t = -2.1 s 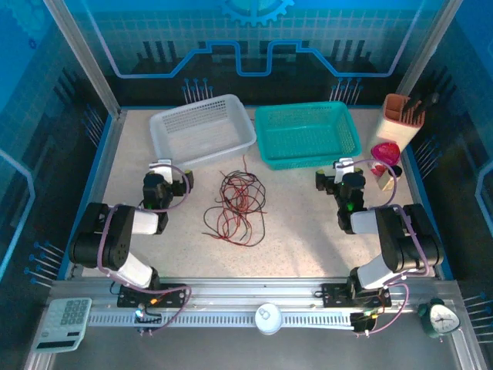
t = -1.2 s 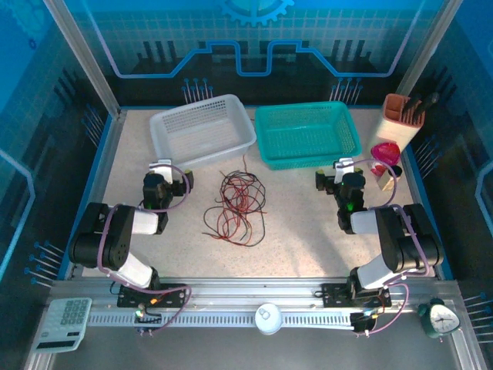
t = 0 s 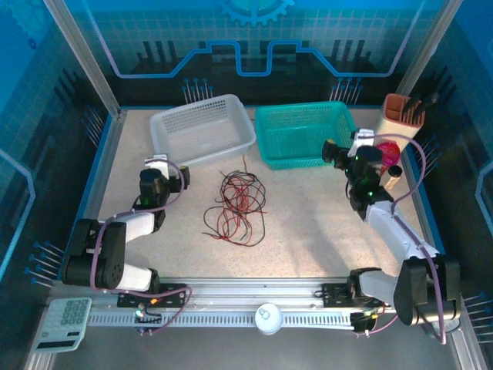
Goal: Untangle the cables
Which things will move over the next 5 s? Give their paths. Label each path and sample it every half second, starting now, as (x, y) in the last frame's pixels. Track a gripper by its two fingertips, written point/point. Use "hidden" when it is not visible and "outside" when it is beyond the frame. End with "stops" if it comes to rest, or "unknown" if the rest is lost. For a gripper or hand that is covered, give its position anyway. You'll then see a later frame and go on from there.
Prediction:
robot's left gripper: (155, 169)/(182, 168) (141, 159)/(169, 152) (183, 170)/(208, 161) (199, 174)/(222, 163) (177, 157)/(197, 142) (169, 160)/(188, 145) (167, 193)/(183, 173) (151, 190)/(164, 167) stops
robot's right gripper: (331, 142)/(359, 146) (291, 155)/(315, 155) (275, 172)/(299, 174) (264, 161)/(287, 164) (273, 150)/(295, 155) (263, 167)/(282, 165) (219, 191)/(227, 187) (210, 202)/(216, 198) (211, 198)/(220, 192) (212, 199)/(218, 195) (212, 193)/(212, 193)

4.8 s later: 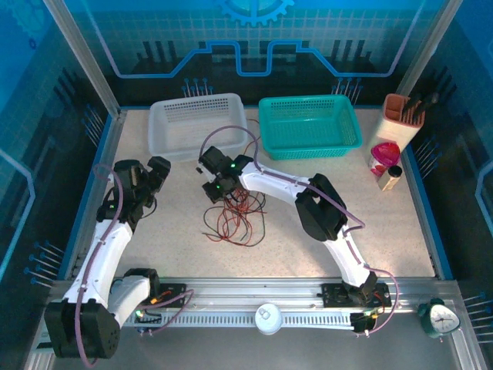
black cable: (241, 219) (234, 210) (226, 201) (231, 177) (225, 147) (241, 155) (236, 150) (240, 154) (240, 143) (228, 125) (213, 109)
robot's left gripper: (152, 188)/(164, 165) (152, 188)/(164, 164) (160, 181)/(173, 160) (187, 160)/(205, 153) (220, 144)/(240, 148) (223, 142)/(241, 144) (229, 146)/(246, 148) (236, 147)/(241, 147) (229, 131)/(229, 131) (204, 94)/(204, 94) (193, 82)/(193, 82)
robot's right gripper: (212, 195)/(214, 194) (210, 187)/(211, 187) (211, 141)/(212, 141) (232, 105)/(233, 105) (236, 84)/(236, 84) (243, 68)/(243, 68) (242, 70)/(242, 70) (248, 78)/(248, 78) (275, 108)/(276, 108) (282, 136)/(296, 139) (291, 158)/(307, 160)

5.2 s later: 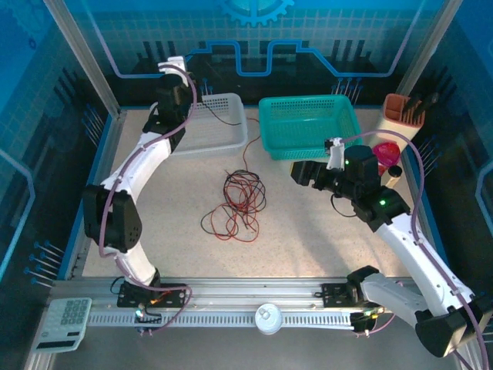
black cable: (207, 103) (210, 112) (211, 123) (205, 127) (199, 129) stops
red cable: (243, 197) (243, 197) (243, 197) (243, 197) (243, 197) (243, 197) (243, 197) (245, 195) (251, 183) (260, 163) (269, 147)
black cable: (244, 188) (244, 188) (244, 188) (244, 188) (244, 188) (244, 188) (244, 188) (244, 188) (246, 189) (249, 190) (258, 190)
robot's left gripper: (185, 75)/(186, 75) (192, 92)/(193, 92) (191, 109)/(191, 109) (181, 121)/(191, 122) (170, 118)/(188, 118) (173, 127)/(195, 116) (190, 176)/(209, 163) (190, 176)/(209, 163) (191, 176)/(209, 163) (195, 175)/(213, 163) (208, 157)/(227, 150)
robot's right gripper: (292, 166)/(309, 167) (290, 171)/(307, 172) (290, 170)/(306, 171) (286, 170)/(303, 171) (286, 168)/(304, 169) (268, 189)/(285, 187) (251, 213)/(264, 210) (253, 205)/(253, 205) (255, 158)/(255, 158) (259, 138)/(260, 138) (271, 121)/(272, 121)

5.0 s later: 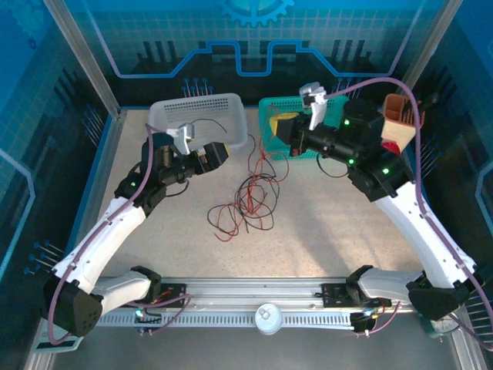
red cable: (269, 147) (268, 149) (263, 154) (266, 153) (268, 143) (273, 123) (286, 104) (290, 84) (291, 73) (291, 71) (290, 69)
black cable: (258, 190) (267, 192) (267, 193) (268, 195) (269, 199) (270, 200) (271, 199) (271, 197) stops
robot's left gripper: (208, 157)/(227, 150) (226, 142)/(244, 140) (239, 145)/(255, 146) (255, 144)/(258, 145) (250, 121)/(250, 121) (242, 128)/(246, 128) (233, 145)/(250, 146) (234, 156)/(253, 158) (249, 163)/(266, 170) (269, 168)/(286, 176) (282, 163)/(285, 164)
robot's right gripper: (272, 121)/(272, 120) (267, 125)/(268, 124) (261, 135)/(262, 134) (265, 135)/(265, 134) (278, 153)/(279, 153) (286, 118)/(286, 118) (294, 90)/(294, 89) (304, 60)/(305, 60) (303, 46)/(304, 45) stops

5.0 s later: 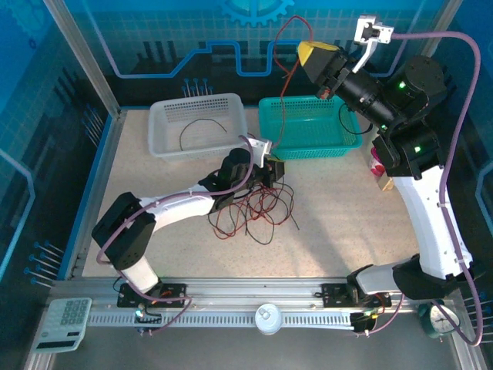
red cable: (290, 69) (315, 59) (312, 76) (302, 93) (304, 104) (305, 115) (304, 128) (305, 132) stops
black cable: (272, 194) (271, 194) (267, 192) (264, 190) (264, 190) (263, 190) (263, 190) (263, 190) (263, 190) (263, 184) (263, 175)
robot's left gripper: (282, 163)/(285, 164) (278, 167)/(278, 168) (253, 154)/(253, 154) (243, 154)/(243, 154) (243, 156)/(243, 156) (242, 156)/(242, 156) (242, 156)/(243, 156) (243, 156)/(243, 156) (243, 157)/(243, 157) (244, 156)/(244, 156) (249, 135)/(249, 135)
robot's right gripper: (302, 46)/(302, 46) (341, 34)/(341, 34) (317, 60)/(318, 60) (296, 75)/(296, 75) (298, 78)/(299, 78) (307, 93)/(308, 93) (300, 116)/(300, 116) (288, 124)/(301, 129) (294, 117)/(314, 123) (292, 119)/(310, 123) (277, 142)/(292, 137)

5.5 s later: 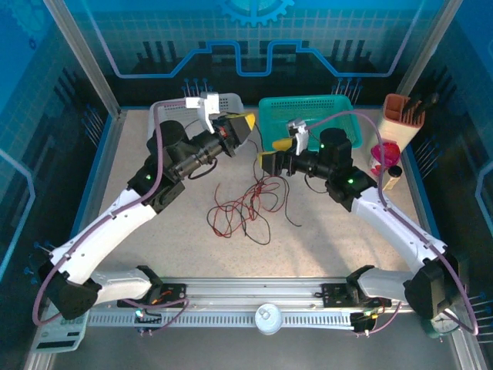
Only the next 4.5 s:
black cable: (263, 166) (264, 159) (264, 151) (263, 134) (261, 136) (260, 139) (257, 138) (252, 138) (240, 140) (211, 121)
robot's left gripper: (252, 116)/(252, 116) (250, 104)/(250, 105) (247, 103)/(247, 103) (239, 121)/(240, 121) (238, 137)/(239, 137) (249, 150)/(255, 154) (251, 153)/(260, 160) (259, 155)/(261, 156) (253, 148)/(254, 149) (218, 122)/(219, 122)
robot's right gripper: (259, 155)/(273, 146) (259, 163)/(271, 156) (262, 158)/(263, 158) (268, 136)/(268, 136) (269, 134)/(270, 134) (268, 133)/(269, 132) (265, 134)/(265, 134) (259, 137)/(259, 137) (256, 141)/(265, 133) (263, 145)/(283, 134)

